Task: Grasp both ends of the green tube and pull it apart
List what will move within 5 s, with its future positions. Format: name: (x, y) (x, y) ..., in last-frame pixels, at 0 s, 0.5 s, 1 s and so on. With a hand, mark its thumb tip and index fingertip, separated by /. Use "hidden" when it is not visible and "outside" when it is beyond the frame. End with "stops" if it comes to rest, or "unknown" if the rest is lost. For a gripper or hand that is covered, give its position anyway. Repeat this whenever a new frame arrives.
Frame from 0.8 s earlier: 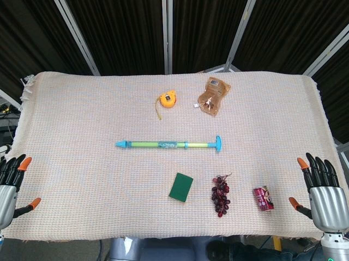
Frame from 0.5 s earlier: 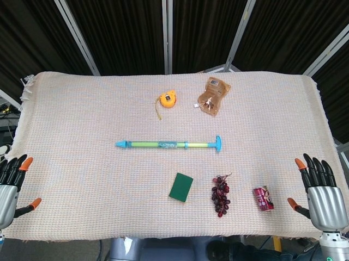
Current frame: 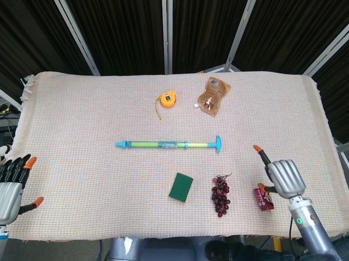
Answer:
left robot hand: (43, 198)/(35, 158) (42, 196)/(35, 156) (41, 194)/(35, 155) (41, 194)/(34, 155) (41, 194)/(36, 155) (66, 179)/(65, 141) (104, 163)/(109, 142) (122, 156)/(128, 140) (130, 155)/(134, 143) (134, 154)/(136, 144) (131, 151)/(133, 142)
right robot hand: (258, 184)/(255, 146) (228, 163)/(224, 140) (208, 149)/(204, 137) (208, 149)/(205, 141) (207, 148)/(205, 141) (207, 151)/(205, 144) (208, 152)/(205, 145) (208, 151)/(206, 144) (209, 150)/(207, 144) (210, 149)/(208, 143) (215, 146)/(213, 139)

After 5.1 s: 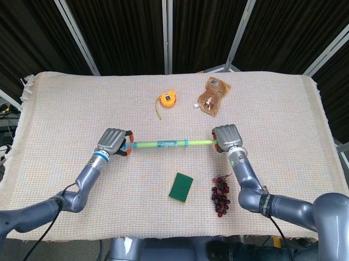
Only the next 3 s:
green and blue tube water pump: (173, 144) (172, 141) (169, 140) (166, 141) (165, 150) stops
left robot hand: (130, 150)/(132, 141) (114, 150)/(115, 141) (102, 149)/(103, 140) (97, 149)/(98, 140) (93, 154)/(96, 127) (72, 160)/(71, 123) (45, 183)/(37, 143)
right robot hand: (216, 145)/(214, 139) (232, 141)/(232, 134) (240, 138)/(239, 131) (241, 137)/(240, 131) (242, 149)/(238, 120) (259, 159)/(258, 121) (288, 178)/(295, 139)

